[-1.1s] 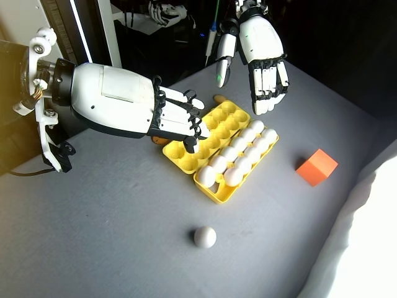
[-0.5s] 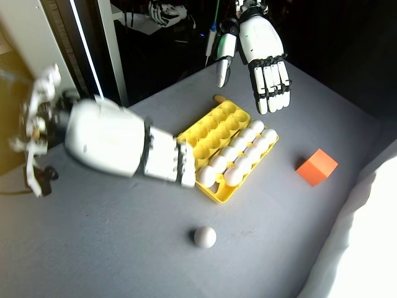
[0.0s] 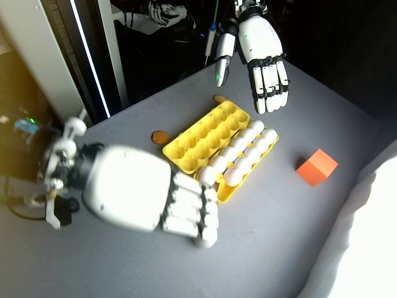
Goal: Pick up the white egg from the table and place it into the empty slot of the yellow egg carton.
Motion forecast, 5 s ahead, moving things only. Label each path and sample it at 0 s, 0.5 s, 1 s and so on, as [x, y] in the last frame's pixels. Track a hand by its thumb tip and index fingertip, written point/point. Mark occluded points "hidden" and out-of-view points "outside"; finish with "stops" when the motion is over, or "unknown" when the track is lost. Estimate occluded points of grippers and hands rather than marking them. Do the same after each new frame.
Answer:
left robot hand: [174, 185]/[213, 194] [177, 203]/[216, 218] [181, 221]/[218, 243] [187, 225]/[225, 246] [192, 225]/[231, 246] [197, 224]/[238, 243] [196, 227]/[235, 245] [195, 228]/[232, 245] [195, 228]/[229, 243] [195, 229]/[226, 243] [197, 229]/[222, 243]
right robot hand: [218, 85]/[261, 112] [220, 87]/[262, 113] [221, 89]/[263, 114] [229, 92]/[268, 115] [235, 94]/[273, 114] [239, 94]/[278, 112] [233, 97]/[272, 117] [232, 98]/[270, 119] [235, 98]/[273, 118] stops

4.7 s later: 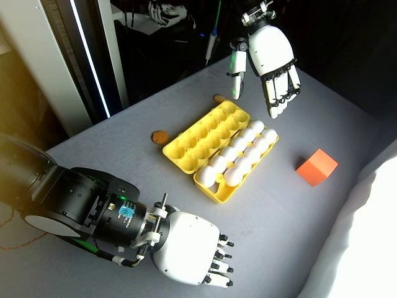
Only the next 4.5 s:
left robot hand: [195, 229]/[225, 243] [197, 230]/[220, 242] [214, 218]/[241, 236] [223, 172]/[247, 183] [215, 175]/[240, 184] [213, 177]/[239, 186] [213, 176]/[244, 184] [209, 175]/[244, 185] [218, 171]/[257, 183] [219, 147]/[253, 150]

